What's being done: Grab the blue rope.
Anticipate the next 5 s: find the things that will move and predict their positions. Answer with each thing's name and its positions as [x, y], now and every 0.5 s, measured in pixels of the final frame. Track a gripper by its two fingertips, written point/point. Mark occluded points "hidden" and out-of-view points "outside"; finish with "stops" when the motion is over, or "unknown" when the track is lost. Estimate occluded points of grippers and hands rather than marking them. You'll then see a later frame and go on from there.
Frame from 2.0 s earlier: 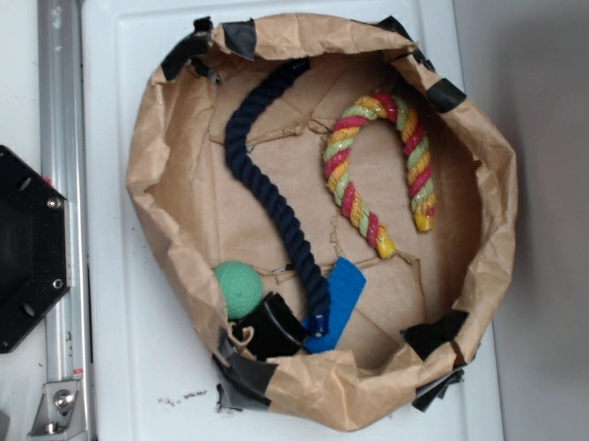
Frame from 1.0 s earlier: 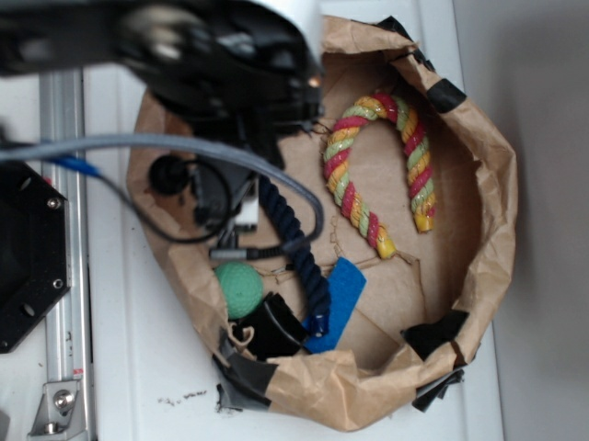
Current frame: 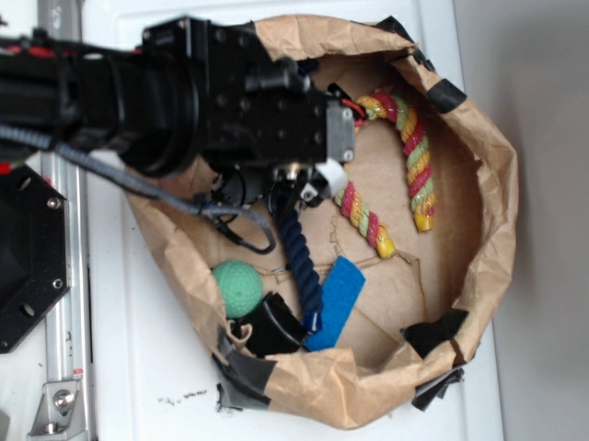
dark blue rope: [276, 189] [284, 184] [287, 183] [284, 181] [280, 174] [285, 172] [285, 172] [285, 172] [285, 172] [285, 172] [289, 168]
black robot gripper: [252, 152]/[299, 163] [264, 152]/[299, 161] [269, 154]/[296, 162] [259, 144]/[286, 150] [241, 131]/[269, 135] [232, 128]/[273, 129] [216, 124]/[281, 124] [242, 147]/[306, 152] [271, 152]/[327, 182] [273, 157]/[328, 190] [283, 168]/[311, 177]

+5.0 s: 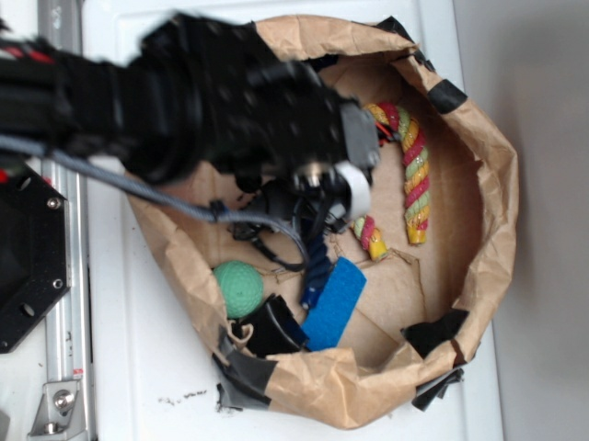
dark blue rope: [289, 168] [292, 157] [288, 143] [285, 144] [285, 144] [285, 144] [285, 144] [286, 141] [288, 137] [302, 143] [324, 156]
black robot gripper: [283, 168]/[311, 177] [278, 151]/[304, 160] [262, 126]/[288, 135] [242, 94]/[291, 114] [241, 97]/[296, 119] [247, 110]/[302, 137] [247, 123]/[300, 152] [256, 121]/[299, 144] [268, 115]/[298, 130] [287, 126]/[311, 132] [310, 148]/[334, 143]

